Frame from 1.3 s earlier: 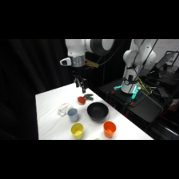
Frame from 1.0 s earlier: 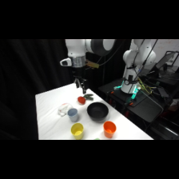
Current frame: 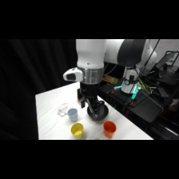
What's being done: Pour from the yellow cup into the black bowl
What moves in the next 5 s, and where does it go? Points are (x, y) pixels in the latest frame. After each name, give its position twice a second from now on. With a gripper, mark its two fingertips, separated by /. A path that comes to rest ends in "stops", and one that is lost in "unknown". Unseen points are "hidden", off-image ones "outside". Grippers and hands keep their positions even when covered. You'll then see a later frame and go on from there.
yellow cup: (77, 131) (77, 131) (77, 131) (77, 131) (77, 131) (77, 131) (77, 131) (74, 129) (72, 112) (86, 101) (96, 99)
gripper: (83, 107)/(94, 118) (81, 121)/(92, 134) (83, 132)/(95, 145) (76, 129)/(86, 142) (76, 128)/(85, 141) (76, 129)/(84, 140) (79, 135)/(80, 136) (77, 133)/(77, 134) (75, 115)/(76, 116) (92, 103)/(92, 104) (102, 100)/(102, 100)

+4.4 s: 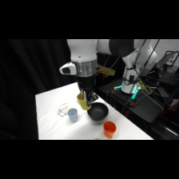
yellow cup: (84, 101) (94, 100) (103, 97) (108, 94) (107, 96) (100, 99) (88, 104) (75, 112) (74, 119) (79, 123) (81, 125)
gripper: (88, 105)/(89, 105) (101, 101)/(101, 101) (106, 95)/(107, 95) (112, 92)/(113, 92) (111, 92)/(112, 92) (103, 99)/(104, 99) (95, 102)/(96, 102) (78, 115)/(79, 115) (77, 123)/(77, 123) (80, 126)/(80, 126) (85, 131)/(85, 132)

